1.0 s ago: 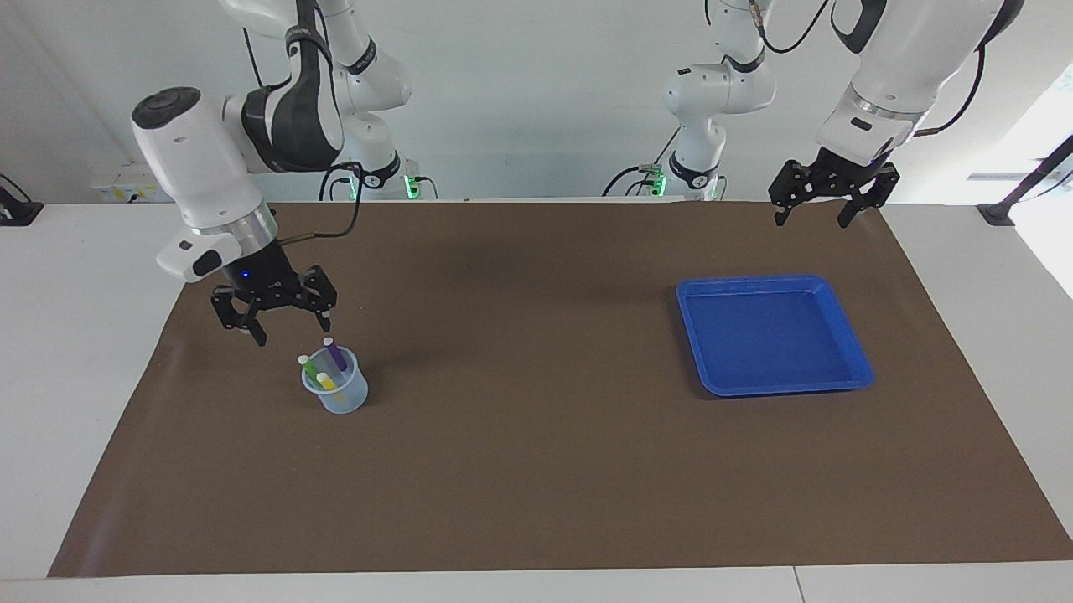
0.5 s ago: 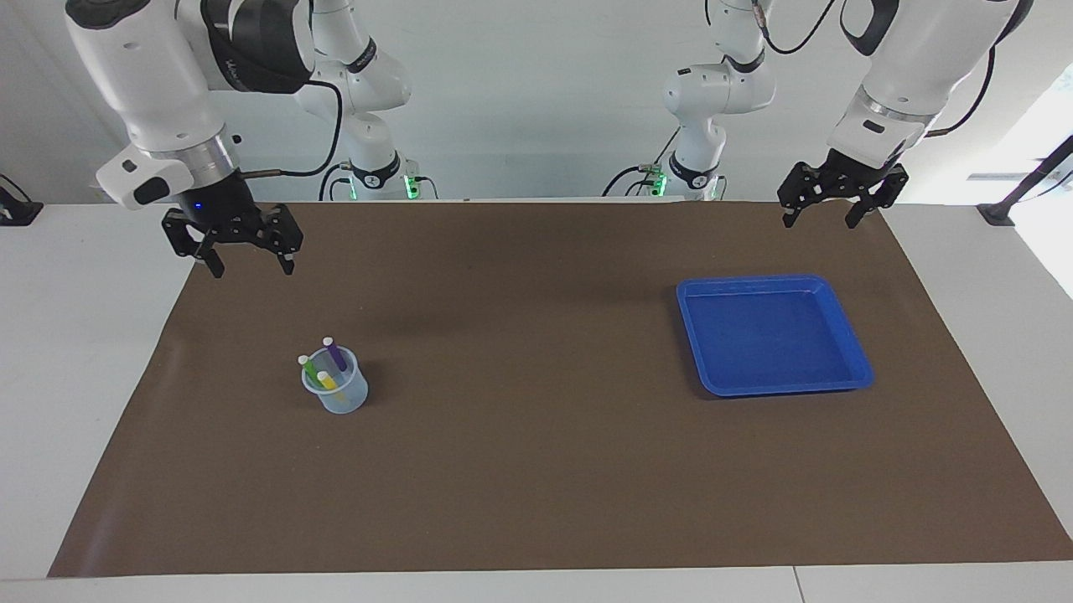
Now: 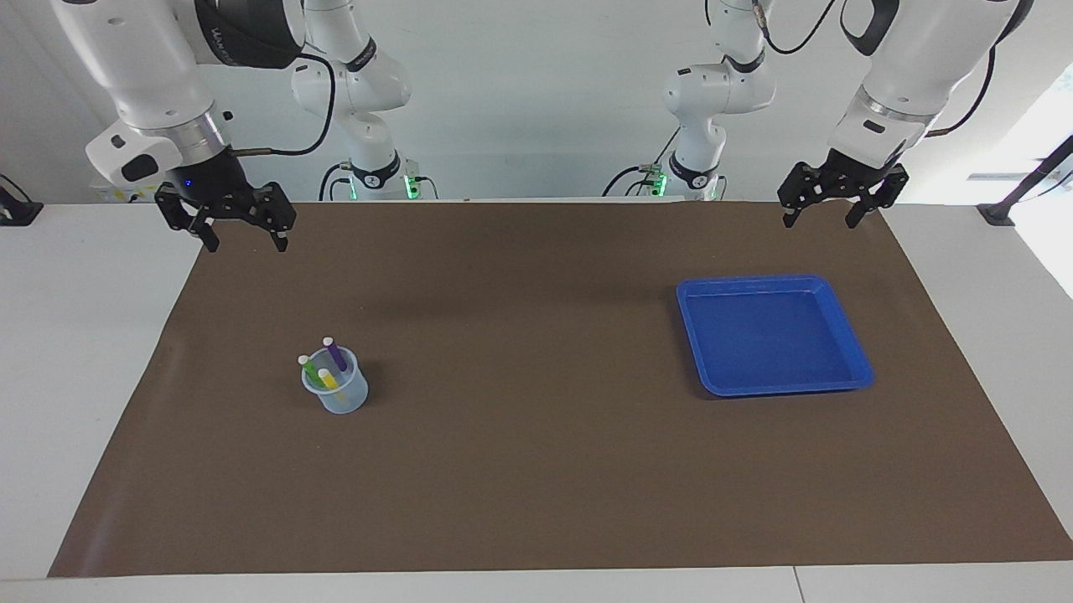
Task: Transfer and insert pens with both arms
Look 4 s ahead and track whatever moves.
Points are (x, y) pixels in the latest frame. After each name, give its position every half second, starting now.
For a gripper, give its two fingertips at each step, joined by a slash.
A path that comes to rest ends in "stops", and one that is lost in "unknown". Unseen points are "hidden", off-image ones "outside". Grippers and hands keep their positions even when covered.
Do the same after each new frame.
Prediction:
robot's right gripper: (219, 246)/(284, 247) (235, 238)/(298, 240) (239, 232)/(302, 234) (243, 228)/(306, 230) (246, 226)/(309, 228) (243, 226)/(306, 228) (240, 232)/(304, 235) (254, 282)/(314, 284) (263, 310)/(320, 315)

